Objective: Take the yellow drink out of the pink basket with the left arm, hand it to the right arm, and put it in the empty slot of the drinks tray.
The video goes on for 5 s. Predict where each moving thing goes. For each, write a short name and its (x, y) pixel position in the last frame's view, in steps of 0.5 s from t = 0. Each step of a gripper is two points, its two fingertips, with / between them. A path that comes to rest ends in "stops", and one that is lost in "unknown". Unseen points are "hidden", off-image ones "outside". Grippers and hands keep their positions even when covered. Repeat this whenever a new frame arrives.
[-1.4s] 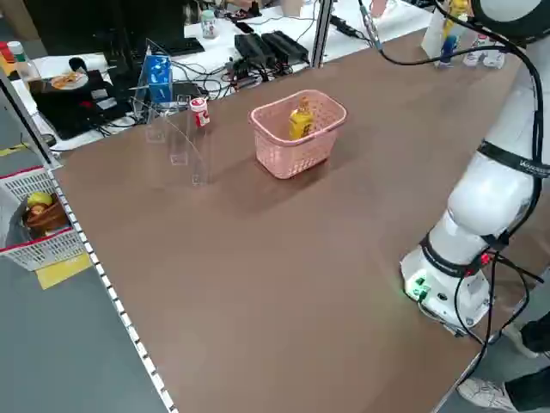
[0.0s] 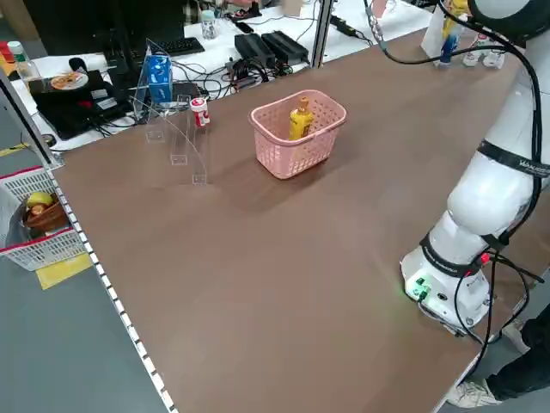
black robot gripper: outside outside outside (284, 44)/(307, 41) (287, 56)/(308, 51) (290, 72)/(311, 63) (293, 87)/(313, 75) (294, 97)/(313, 85) (294, 103)/(312, 91) (294, 107)/(312, 95) (295, 108)/(311, 96)

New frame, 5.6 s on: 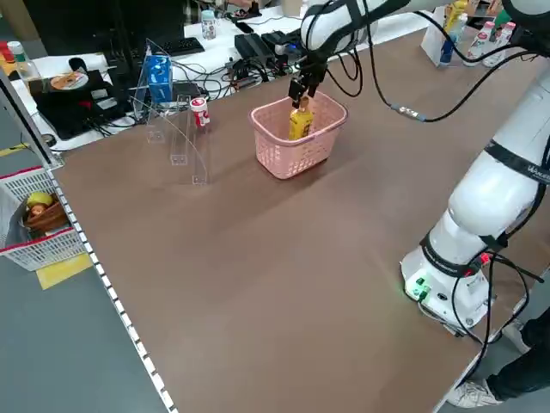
yellow drink bottle: (300, 130) (300, 130) (300, 130) (300, 130) (300, 129) (299, 127) (298, 124) (299, 107) (301, 86) (303, 65) (314, 48)
black robot gripper: (296, 108)/(311, 97) (296, 108)/(310, 99) (297, 108)/(309, 100) (298, 108)/(308, 101) (299, 107)/(307, 100) (298, 105)/(306, 98) (297, 102)/(305, 95) (299, 83)/(307, 75) (302, 59)/(310, 51) (305, 36)/(313, 27) (315, 16)/(324, 10)

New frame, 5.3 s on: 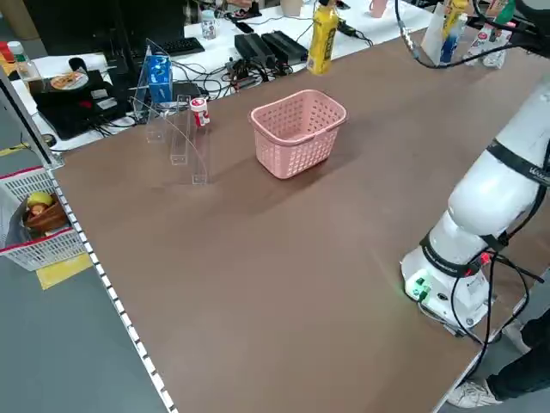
yellow drink bottle: (322, 38) (338, 38) (354, 39) (370, 40) (378, 49) (387, 58) (392, 64) (394, 67) (397, 69) (399, 75) (402, 81)
black robot gripper: (323, 5)/(332, 1) (340, 6)/(347, 2) (356, 7)/(363, 3) (373, 9)/(379, 4) (383, 19)/(388, 15) (392, 29)/(398, 25) (398, 36)/(403, 32) (401, 40)/(406, 36) (404, 43)/(409, 40) (407, 49)/(412, 46) (410, 57)/(415, 54)

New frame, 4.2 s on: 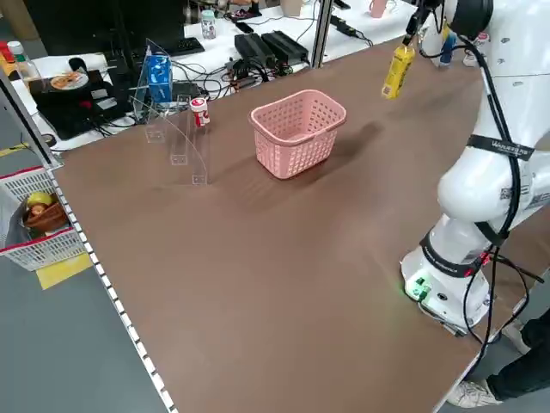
yellow drink bottle: (398, 71) (401, 77) (403, 84) (404, 88) (401, 90) stops
black robot gripper: (405, 45)/(410, 41) (408, 53)/(413, 49) (411, 61)/(416, 57) (411, 66)/(417, 62) (409, 67)/(415, 63) (405, 61)/(415, 57) (401, 52)/(416, 50) outside outside outside (405, 61)/(417, 56)

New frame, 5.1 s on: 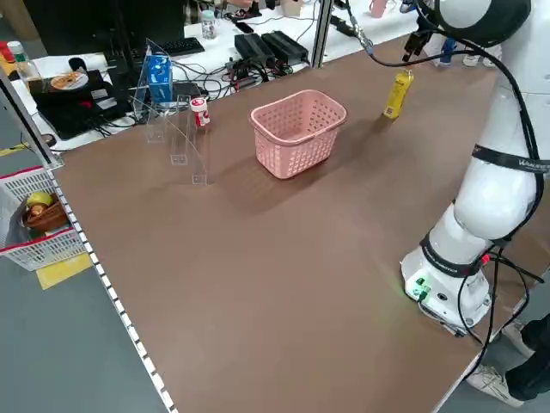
yellow drink bottle: (398, 92) (398, 92) (398, 92) (398, 92) (398, 92) (398, 92) (402, 87) (422, 60) (443, 34) (452, 21) (453, 17)

